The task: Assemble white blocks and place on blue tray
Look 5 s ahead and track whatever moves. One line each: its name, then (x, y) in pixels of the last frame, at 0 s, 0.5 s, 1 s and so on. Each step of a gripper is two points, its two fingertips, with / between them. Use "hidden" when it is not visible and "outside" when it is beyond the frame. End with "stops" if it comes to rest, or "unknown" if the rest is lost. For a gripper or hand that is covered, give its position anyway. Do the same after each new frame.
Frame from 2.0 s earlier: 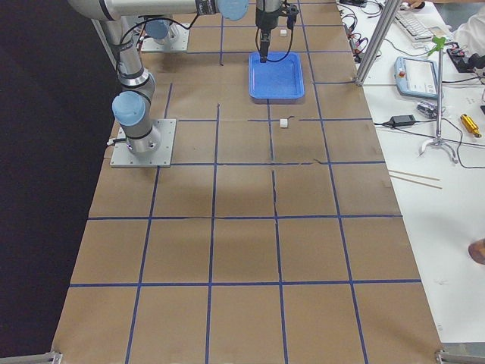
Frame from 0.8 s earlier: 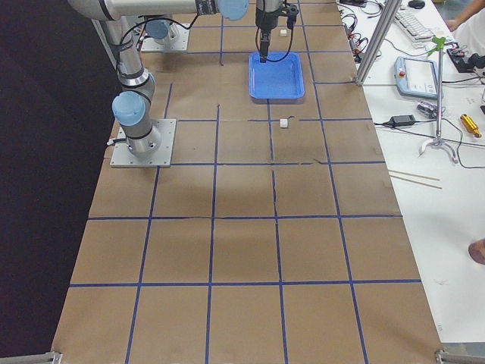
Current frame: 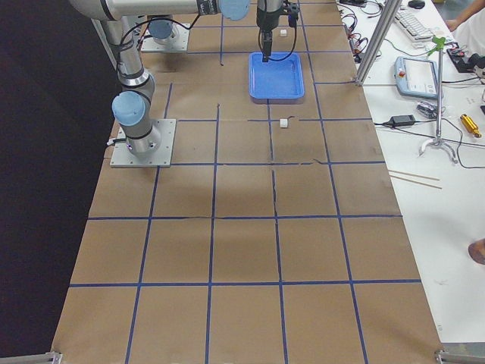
small white block: (283, 33) (283, 33) hidden hidden hidden hidden (283, 33) (284, 33) (282, 42) (278, 56) (273, 70)
robot's left gripper: outside/(271, 0) (287, 6)/(277, 12) (288, 15)/(274, 17) (288, 24)/(274, 24) (291, 31)/(276, 32) (292, 33)/(278, 35) (285, 35)/(279, 36) (286, 33)/(280, 33) (287, 46)/(281, 47) (277, 67)/(271, 67) (276, 73)/(269, 73)
robot's right gripper: (265, 46)/(265, 62) (262, 48)/(272, 62) (262, 55)/(282, 64) (274, 78)/(298, 79) (277, 91)/(300, 91) (281, 103)/(301, 102) (285, 117)/(304, 116) (280, 122)/(299, 122) (276, 124)/(295, 124) stops

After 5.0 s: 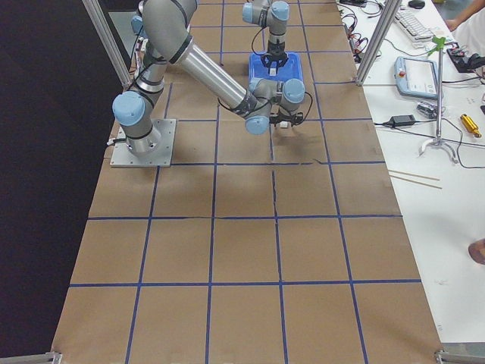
small white block: (283, 123) (284, 124) (287, 118) (290, 112) (290, 104) (284, 90) (281, 81) stops
robot's left gripper: (276, 73)/(269, 73) (278, 76)/(272, 76) (283, 74)/(268, 75) (284, 68)/(268, 69) (287, 43)/(270, 45) (281, 15)/(264, 20) (273, 2)/(262, 10) outside/(267, 1) outside stops
robot's right gripper: (275, 125)/(292, 125) (278, 125)/(289, 125) (281, 125)/(288, 125) (288, 119)/(296, 119) (286, 109)/(294, 108) (279, 94)/(287, 94) (276, 77)/(284, 78) (276, 75)/(282, 75) (282, 77)/(288, 77) (281, 80)/(288, 80) (280, 82)/(287, 82)

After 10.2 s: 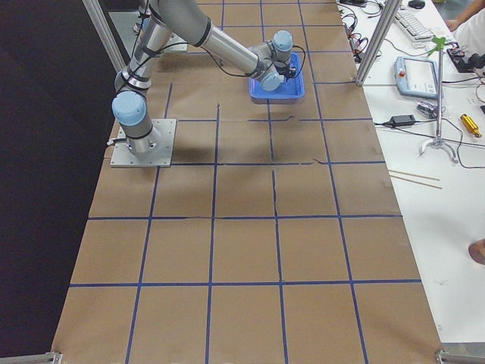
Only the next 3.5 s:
robot's right gripper: (275, 81)/(286, 81) (272, 80)/(289, 80) (272, 79)/(289, 80) (271, 79)/(289, 82) (271, 78)/(289, 86) (272, 74)/(281, 87) (268, 61)/(267, 75) (267, 46)/(264, 62)

